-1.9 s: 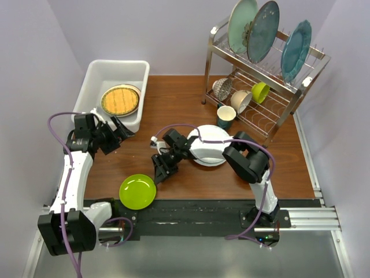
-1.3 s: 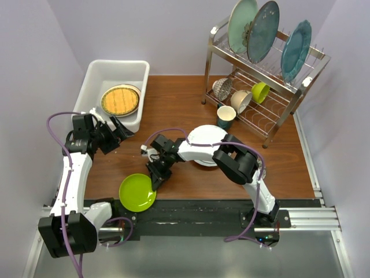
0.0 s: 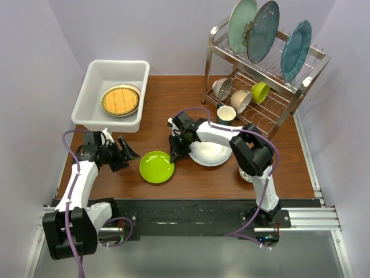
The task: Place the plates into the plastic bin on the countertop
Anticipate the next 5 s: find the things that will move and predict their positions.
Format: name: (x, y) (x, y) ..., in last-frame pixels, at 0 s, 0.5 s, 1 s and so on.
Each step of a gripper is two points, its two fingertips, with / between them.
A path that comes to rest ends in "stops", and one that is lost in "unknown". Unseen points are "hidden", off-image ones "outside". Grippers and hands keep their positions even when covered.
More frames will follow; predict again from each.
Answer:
lime green plate: (157, 167) (158, 165) (158, 165) (159, 165) (159, 163) (158, 158) (157, 153) (156, 140) (151, 126) (140, 114) (129, 102)
robot's left gripper: (129, 164)/(139, 156) (138, 168)/(145, 163) (140, 166)/(145, 163) (142, 168)/(145, 166) (144, 168)/(144, 168) (143, 161)/(143, 161) (142, 159)/(142, 159) (141, 144)/(141, 144) (142, 129)/(142, 129) (127, 112)/(127, 112) (115, 107)/(115, 107)
robot's right gripper: (172, 161)/(173, 161) (174, 160)/(175, 159) (173, 160)/(175, 160) (173, 160)/(175, 160) (173, 159)/(175, 159) (166, 161)/(180, 158) (167, 158)/(182, 154) stops

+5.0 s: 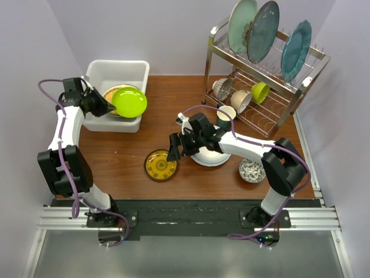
lime green plate: (129, 102) (125, 98) stops
robot's left gripper: (115, 108)/(115, 108) (110, 104)/(110, 104) (108, 104)/(108, 104) (109, 107)/(109, 107) (108, 109)/(108, 108) (104, 109)/(111, 99) (104, 108)/(112, 99) (120, 126)/(128, 119) (135, 156)/(144, 150) (140, 173)/(148, 167) (149, 172)/(153, 169)
robot's right gripper: (167, 160)/(181, 155) (168, 160)/(181, 156) (169, 163)/(182, 158) (169, 164)/(182, 160) (169, 165)/(183, 160) (170, 165)/(183, 161) (169, 166)/(181, 162) stops

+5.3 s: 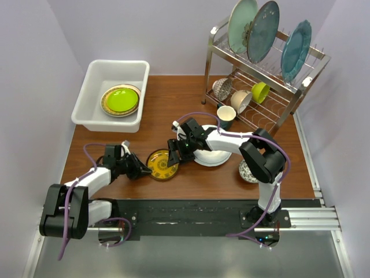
yellow patterned plate: (162, 164) (163, 164) (162, 166) (160, 157) (159, 144) (156, 130) (149, 117) (140, 106) (131, 98) (126, 95) (121, 94)
robot's left gripper: (150, 172)/(151, 171) (151, 172)/(151, 172) (149, 172)/(150, 172) (147, 164)/(147, 164) (146, 152)/(146, 152) (143, 136)/(143, 136) (138, 124)/(138, 124) (126, 116)/(126, 116) (120, 106)/(120, 106) (115, 104)/(115, 104) (110, 102)/(110, 102)

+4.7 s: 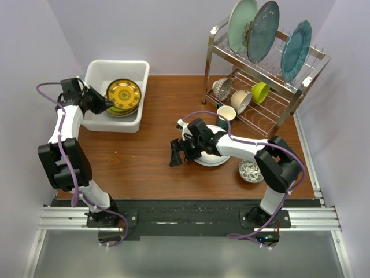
robot's left gripper: (113, 103)/(113, 103) (110, 103)/(110, 103) (110, 105)/(110, 105) (109, 106)/(112, 102) (109, 106)/(115, 99) (108, 93)/(118, 85) (129, 97)/(141, 92) (149, 106)/(158, 104) (170, 115)/(178, 115) (185, 132)/(192, 131) (191, 142)/(197, 141)
robot's right gripper: (171, 165)/(184, 160) (171, 165)/(184, 160) (171, 165)/(184, 160) (171, 165)/(185, 160) (171, 165)/(185, 160) (171, 163)/(184, 158) (175, 158)/(190, 153) (183, 152)/(199, 148) (199, 147)/(217, 146) (208, 149)/(226, 149) (212, 148)/(230, 148)

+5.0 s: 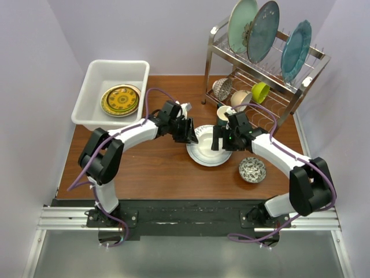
robot's left gripper: (191, 142)/(198, 142) (191, 144)/(198, 144) (191, 144)/(198, 144) (193, 143)/(199, 142) (198, 143)/(203, 143) (199, 143)/(204, 143) (198, 142)/(203, 142) (197, 143)/(202, 143) (198, 147)/(203, 147) (194, 148)/(202, 148) (177, 133)/(187, 132)
robot's right gripper: (213, 148)/(230, 148) (215, 149)/(233, 150) (215, 150)/(232, 150) (217, 154)/(234, 156) (219, 146)/(234, 148) (220, 146)/(232, 148) (225, 151)/(229, 152) (225, 149)/(228, 149) (222, 147)/(224, 148) (224, 149)/(224, 149) (223, 150)/(223, 150)

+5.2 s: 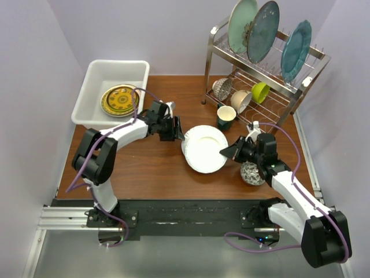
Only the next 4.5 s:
flat white plate: (206, 152) (202, 157) (201, 159) (199, 165) stops
deep white plate: (205, 146) (206, 145) (205, 144) (187, 132) (172, 124) (159, 110) (140, 99) (125, 93) (122, 91) (121, 89)
robot's left gripper: (175, 140)/(184, 139) (190, 141)/(192, 140) (188, 139)/(190, 139) (172, 126)/(174, 126) (159, 116)/(159, 116) (149, 101)/(149, 101) (122, 92)/(122, 92) (106, 92)/(106, 92) stops
robot's right gripper: (220, 152)/(221, 152) (217, 155)/(217, 155) (216, 156)/(216, 156) (213, 161)/(213, 161) (213, 162)/(213, 162) (212, 164)/(218, 165) stops

